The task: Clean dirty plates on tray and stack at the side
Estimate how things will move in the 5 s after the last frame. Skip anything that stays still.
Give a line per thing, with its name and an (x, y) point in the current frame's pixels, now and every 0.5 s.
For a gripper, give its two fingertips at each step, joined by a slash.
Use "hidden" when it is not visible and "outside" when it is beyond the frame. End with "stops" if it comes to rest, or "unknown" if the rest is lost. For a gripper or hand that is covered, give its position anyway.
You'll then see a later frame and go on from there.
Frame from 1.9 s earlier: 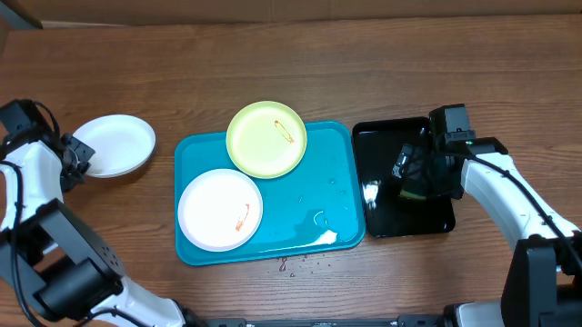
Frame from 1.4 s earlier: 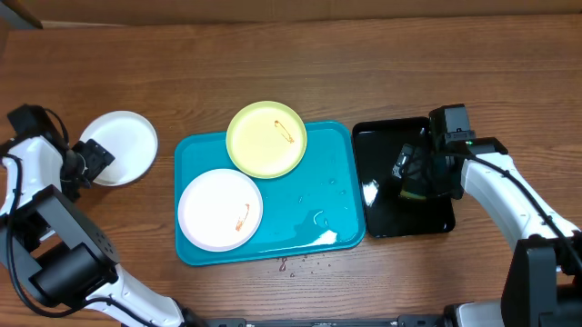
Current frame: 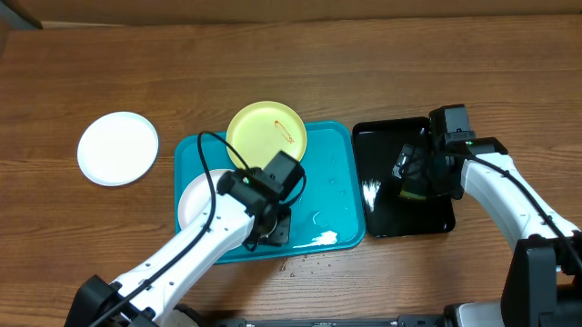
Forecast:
yellow plate: (266, 139) (266, 139) (266, 139) (266, 139) (292, 157) (307, 168) (306, 168) (302, 164) stops
robot's left gripper: (261, 234)/(273, 235) (246, 208)/(264, 208) (209, 154)/(223, 149) (229, 157)/(235, 156) (253, 148)/(253, 148) (264, 165)/(281, 166) (261, 170)/(270, 169) (260, 165)/(263, 165) (252, 167)/(263, 166) stops
robot's right gripper: (399, 169)/(439, 184) (399, 169)/(439, 184) (399, 169)/(439, 184) (399, 169)/(439, 184) (399, 169)/(439, 184) (399, 169)/(439, 184) (399, 169)/(439, 184) (399, 169)/(439, 184) (389, 174)/(426, 189) (395, 187)/(429, 200) (395, 174)/(427, 184)

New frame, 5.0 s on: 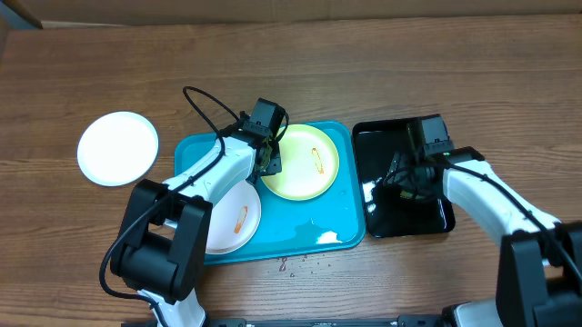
yellow plate: (299, 163) (299, 163) (299, 163) (299, 163) (299, 163) (300, 162) (304, 163) (306, 169) (308, 166) (313, 168) (313, 168)
green and yellow sponge: (414, 187) (411, 192) (409, 196) (405, 195) (402, 195) (404, 192) (406, 189) (408, 201) (385, 177) (333, 153) (326, 154)
robot's left gripper: (252, 165)/(265, 163) (253, 163)/(265, 162) (251, 163)/(267, 162) (250, 162)/(265, 161) (249, 162)/(266, 161) (258, 161)/(258, 161) (265, 163)/(265, 163) (265, 177)/(266, 177) (266, 175)/(267, 175) (274, 172)/(274, 172) (274, 172)/(274, 172)
robot's right gripper: (395, 174)/(427, 184) (406, 194)/(412, 195) (400, 177)/(433, 185) (409, 176)/(410, 177) (396, 183)/(416, 187) (394, 190)/(414, 194) (406, 182)/(407, 182) (408, 199)/(408, 199) (389, 181)/(389, 181) (330, 157)/(331, 157) (337, 155)/(337, 155)

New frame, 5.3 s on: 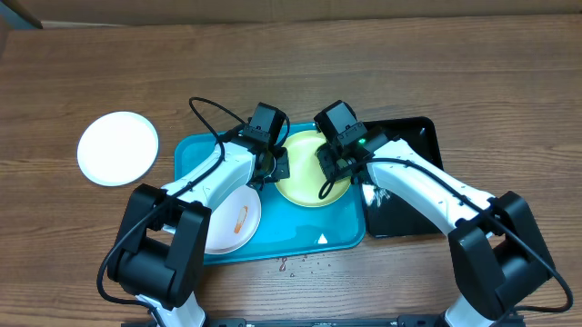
yellow plate: (313, 168) (313, 168) (314, 167) (312, 167) (312, 167) (313, 168) (301, 160) (282, 145) (279, 144) (281, 142) (285, 144)
green and yellow sponge: (329, 159) (330, 162) (331, 165) (322, 168) (316, 159) (354, 151) (404, 179) (419, 193) stops
robot's left gripper: (274, 172)/(274, 172) (274, 172)/(274, 172) (275, 172)/(275, 172) (273, 173)/(273, 173) (274, 173)/(274, 173) (274, 173)/(274, 173) (262, 173)/(262, 173) (233, 145)/(233, 145) (250, 147)/(250, 147) (259, 146)/(259, 146) (265, 145)/(265, 145)
robot's right gripper: (330, 164)/(346, 158) (329, 160)/(343, 155) (338, 164)/(338, 164) (322, 166)/(322, 166) (315, 153)/(315, 153) (349, 152)/(349, 152) (405, 173)/(405, 173) (416, 189)/(432, 193) (400, 179)/(442, 191) (393, 150)/(432, 163) (393, 150)/(432, 163)

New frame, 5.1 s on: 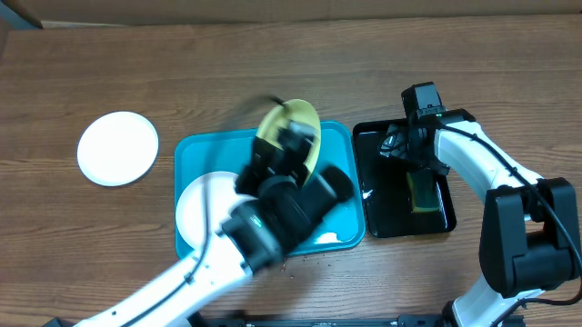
yellow plate: (286, 144) (229, 146) (173, 147) (117, 148) stops
pinkish-white plate with sauce smear: (218, 213) (218, 213) (218, 213) (218, 213) (218, 213) (218, 213) (218, 213) (230, 210) (264, 203) (285, 200) (288, 201)
robot's left gripper: (255, 140)/(255, 140) (125, 154)/(125, 153) (78, 179)/(79, 179) (88, 179)/(100, 152) (139, 201)/(168, 178) (162, 214)/(178, 207) (168, 210)/(185, 202) (187, 220)/(199, 213) (222, 204)/(238, 197) (243, 184)/(262, 181) (252, 178)/(271, 180)

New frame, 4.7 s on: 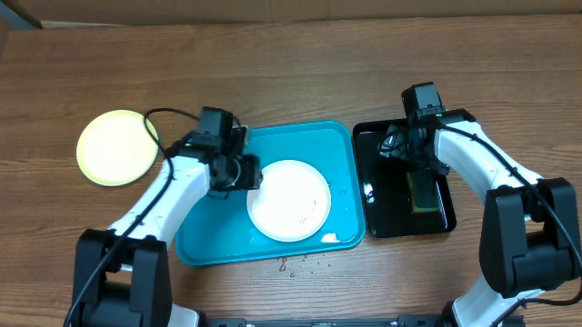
green and yellow sponge: (423, 192) (423, 192) (423, 192) (423, 192) (423, 192) (423, 192) (423, 192) (423, 192) (423, 207) stops
robot's left gripper: (244, 178)/(263, 177) (243, 177)/(265, 180) (245, 189)/(261, 191) (250, 196)/(250, 196) (249, 207)/(266, 202) (252, 198)/(262, 197) (254, 197)/(257, 198) (246, 206)/(250, 205) (241, 208)/(252, 204) stops
robot's right gripper: (393, 149)/(432, 163) (393, 149)/(432, 163) (393, 149)/(432, 163) (393, 149)/(432, 163) (393, 149)/(432, 163) (393, 149)/(432, 163) (393, 149)/(432, 163) (392, 149)/(432, 162) (379, 165)/(416, 179) (404, 177)/(441, 184) (407, 194)/(419, 197)

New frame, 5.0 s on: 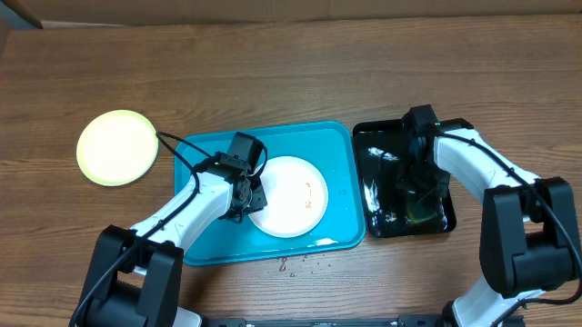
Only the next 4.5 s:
green and yellow sponge: (420, 203) (408, 191) (406, 189) (404, 190) (405, 192) (408, 195) (410, 200) (411, 202) (413, 197) (407, 190)
robot's left gripper: (240, 207)/(253, 203) (238, 200)/(260, 195) (247, 196)/(250, 196) stops
robot's right gripper: (407, 194)/(419, 197) (387, 173)/(416, 179) (388, 172)/(413, 177) (391, 172)/(405, 174) (390, 175)/(417, 179) (396, 201)/(419, 204) (388, 189)/(430, 195) (405, 195)/(411, 195) (411, 181)/(412, 181) (405, 177)/(406, 178)

